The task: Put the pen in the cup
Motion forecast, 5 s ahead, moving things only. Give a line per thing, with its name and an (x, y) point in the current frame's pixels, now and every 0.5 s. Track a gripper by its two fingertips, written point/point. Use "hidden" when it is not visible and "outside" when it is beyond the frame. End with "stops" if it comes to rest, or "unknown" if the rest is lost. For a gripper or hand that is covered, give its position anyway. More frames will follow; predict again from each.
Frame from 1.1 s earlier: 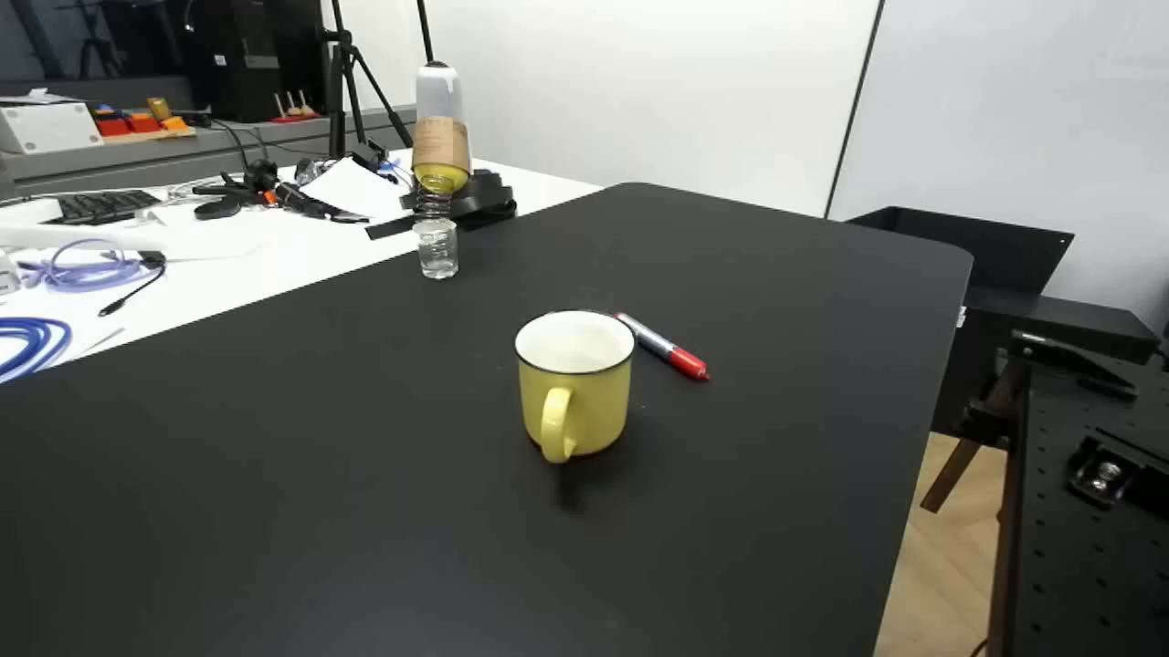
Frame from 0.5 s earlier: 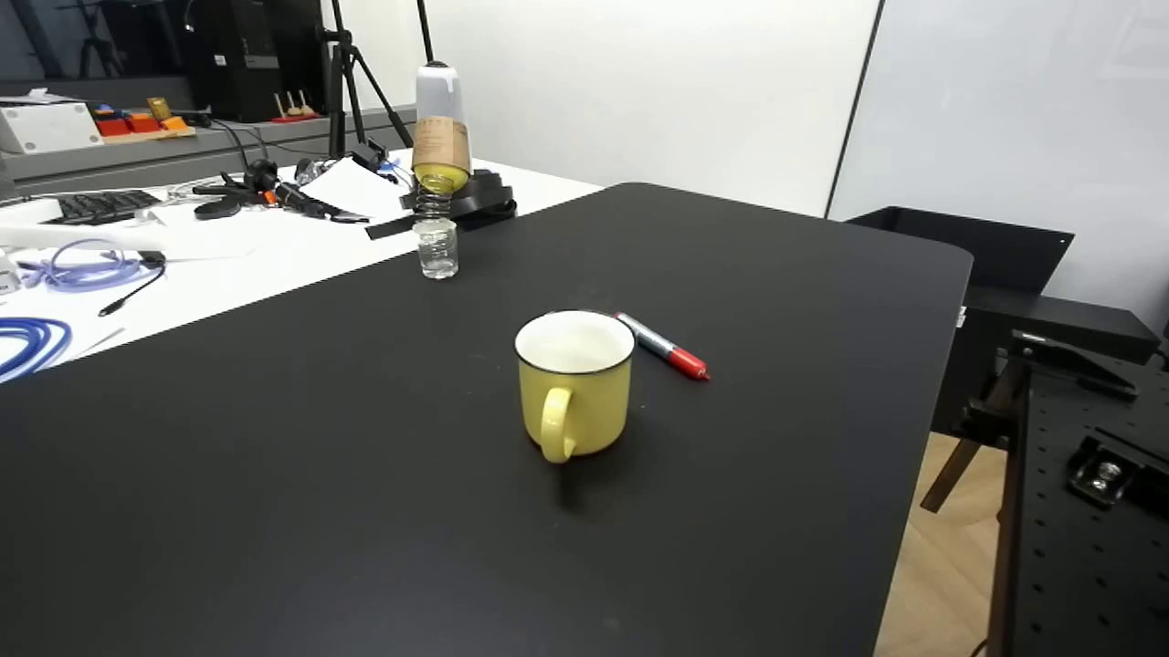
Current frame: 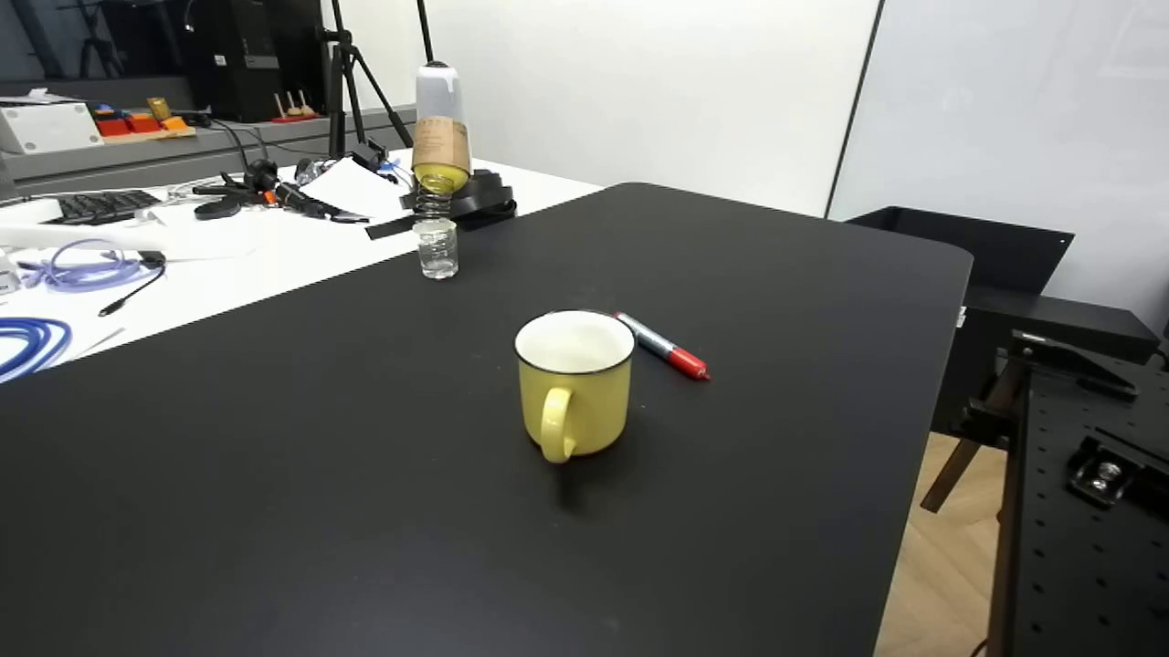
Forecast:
gripper: outside outside (666, 87)/(583, 98) (655, 108)/(571, 112) (671, 203)/(595, 211) (716, 258)/(650, 278) (738, 293)/(676, 320) (733, 309)/(670, 339) (724, 320)/(661, 349) (699, 332)/(655, 352) (675, 342)/(661, 348)

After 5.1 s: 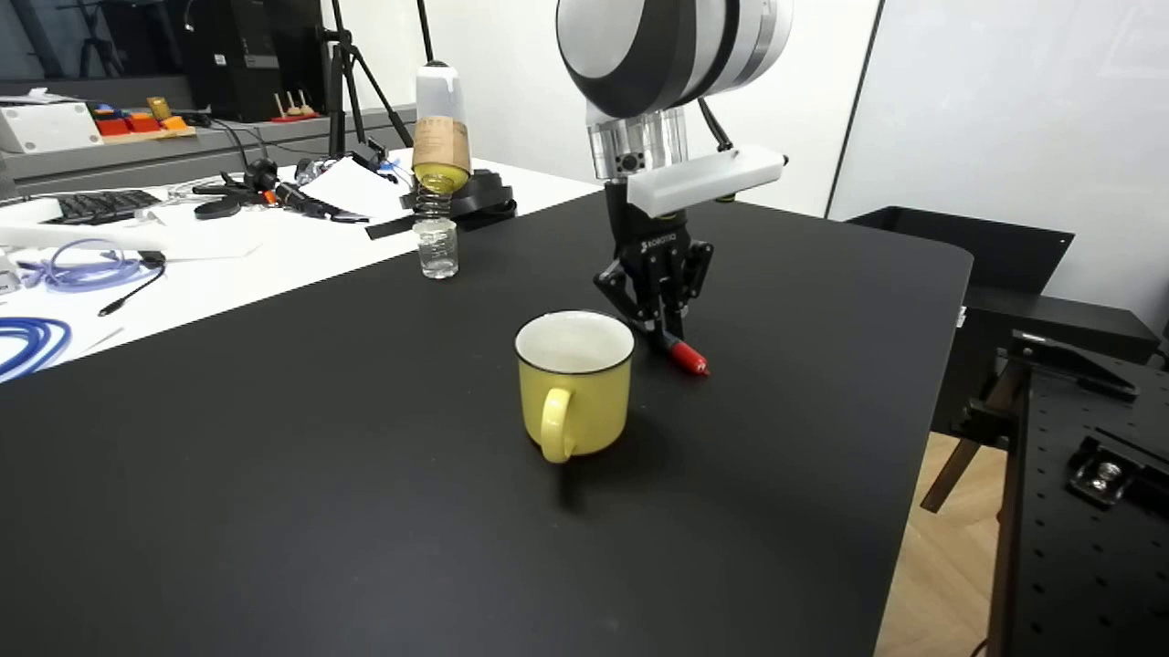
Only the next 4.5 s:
red and grey marker pen: (665, 341) (640, 282) (600, 219) (556, 221) (544, 249) (556, 266) (566, 288) (565, 307) (569, 343) (574, 358)
gripper: (674, 341)/(660, 347) (651, 287)/(636, 292) (608, 213)/(593, 218) (555, 222)/(537, 229) (549, 246)/(532, 255) (563, 255)/(546, 265) (572, 289)/(555, 301) (571, 307)/(553, 319) (586, 307)/(539, 337) (646, 298)/(561, 351)

